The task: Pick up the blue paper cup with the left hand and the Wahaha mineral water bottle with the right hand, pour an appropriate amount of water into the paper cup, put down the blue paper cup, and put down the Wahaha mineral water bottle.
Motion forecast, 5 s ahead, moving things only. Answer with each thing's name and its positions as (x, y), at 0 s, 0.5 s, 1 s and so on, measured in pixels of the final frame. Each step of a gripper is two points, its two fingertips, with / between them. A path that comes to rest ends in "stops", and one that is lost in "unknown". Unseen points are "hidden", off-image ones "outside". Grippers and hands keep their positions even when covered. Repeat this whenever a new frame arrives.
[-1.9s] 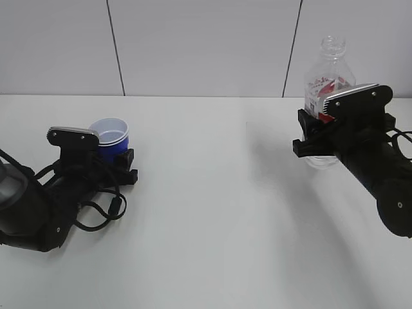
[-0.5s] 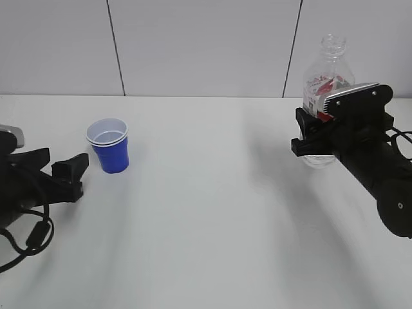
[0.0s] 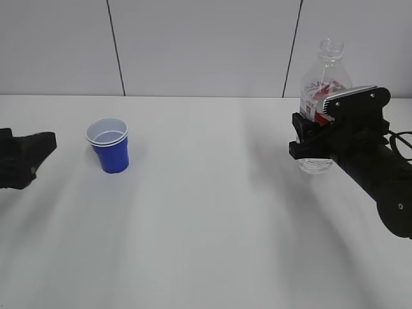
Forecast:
clear Wahaha water bottle: (324, 109) (324, 109) (321, 109) (316, 108) (310, 108) (303, 111) (295, 113) (296, 117) (296, 119) (301, 121) (304, 124)
robot's left gripper: (14, 135)/(50, 136) outside outside outside stops
robot's right gripper: (297, 117)/(324, 108) (296, 117)/(324, 108) (292, 118)/(319, 108) (290, 118)/(317, 108) (283, 114)/(308, 104) (270, 114)/(294, 108) (268, 121)/(291, 116) (270, 126)/(294, 120) (268, 130)/(300, 123) (273, 140)/(306, 133) (275, 144)/(308, 136)

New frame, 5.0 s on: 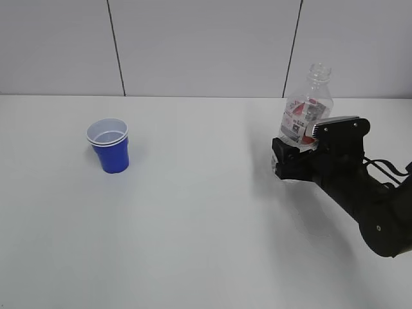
robot's right gripper: (275, 144)/(308, 136) (275, 145)/(306, 136) (272, 147)/(305, 137) (276, 160)/(310, 150) (288, 160)/(324, 149) (303, 166)/(341, 151) (331, 139)/(373, 125) (386, 126)/outside outside outside outside

